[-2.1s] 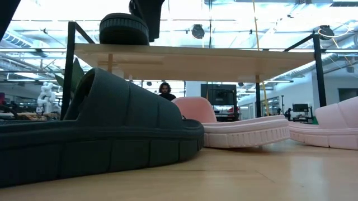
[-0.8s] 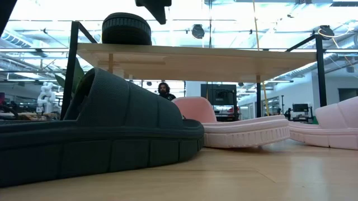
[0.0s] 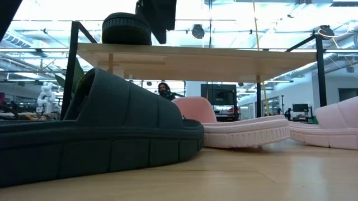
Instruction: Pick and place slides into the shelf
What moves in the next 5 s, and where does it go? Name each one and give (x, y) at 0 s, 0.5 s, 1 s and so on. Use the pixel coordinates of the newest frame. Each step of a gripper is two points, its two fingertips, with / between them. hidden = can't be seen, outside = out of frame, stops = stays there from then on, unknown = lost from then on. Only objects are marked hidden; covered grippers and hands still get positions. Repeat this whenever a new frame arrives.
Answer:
black slide sandal: (126, 30) (114, 30) stops
left gripper: (164, 44)/(159, 42) (147, 46)/(143, 44) (148, 15)/(144, 14) outside outside outside (62, 54)/(40, 45) (105, 53)/(85, 52) (101, 72)/(65, 80) (114, 77)/(77, 93) (131, 87)/(91, 112)

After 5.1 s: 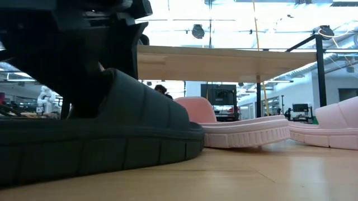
black slide sandal: (97, 133) (86, 109) hidden hidden (194, 15) (186, 18) (186, 19) (182, 20) (174, 17) (168, 9) (165, 3)
left gripper: (135, 89)/(94, 116) (112, 82)/(95, 94) outside outside (187, 21)/(180, 21) (180, 24)/(174, 24) (182, 25)/(175, 25) (182, 20)/(175, 20) (180, 13)/(174, 14) (177, 4)/(170, 5) outside

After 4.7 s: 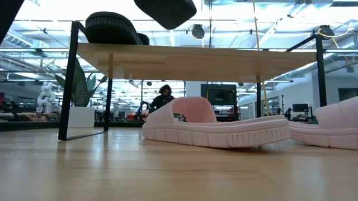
black slide sandal: (166, 5) (164, 2) (167, 1) (168, 1) (169, 2) (171, 2) (174, 2) (177, 2) (179, 4) (181, 5) (181, 7)
right gripper: outside outside (200, 2)/(206, 0) (198, 3)/(205, 0) (194, 11)/(199, 0) (189, 9)/(191, 1) (187, 8)/(188, 2) (188, 9)/(189, 4) (190, 11)/(191, 6) (193, 13)/(194, 8) (190, 15)/(191, 11)

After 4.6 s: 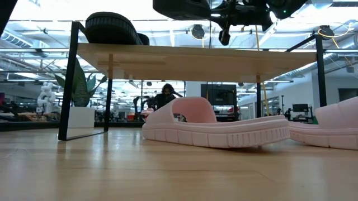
black slide sandal: (181, 5) (181, 7) (180, 9) (180, 11) (174, 26) (170, 30) (169, 34) stops
right gripper: (194, 13)/(194, 8) (190, 16)/(190, 11) (186, 18)/(186, 14) (182, 21)/(182, 17) (177, 27)/(178, 22) (175, 28)/(176, 23) (175, 35)/(176, 29) (177, 39)/(176, 33) (177, 41)/(176, 35) stops

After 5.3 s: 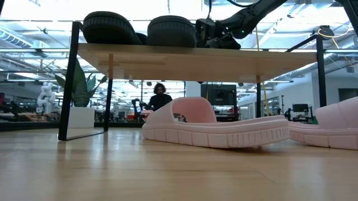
right gripper: (178, 42)/(178, 36) (177, 42)/(177, 35) (177, 43)/(177, 31) (182, 42)/(181, 28) (186, 41)/(185, 24) outside outside outside outside outside outside

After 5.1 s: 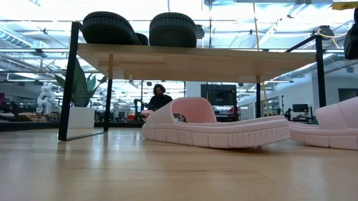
pink slide sandal: (337, 126) (337, 126) (337, 126) (337, 126) (338, 127) (341, 128) (349, 81) (356, 10) hidden hidden hidden

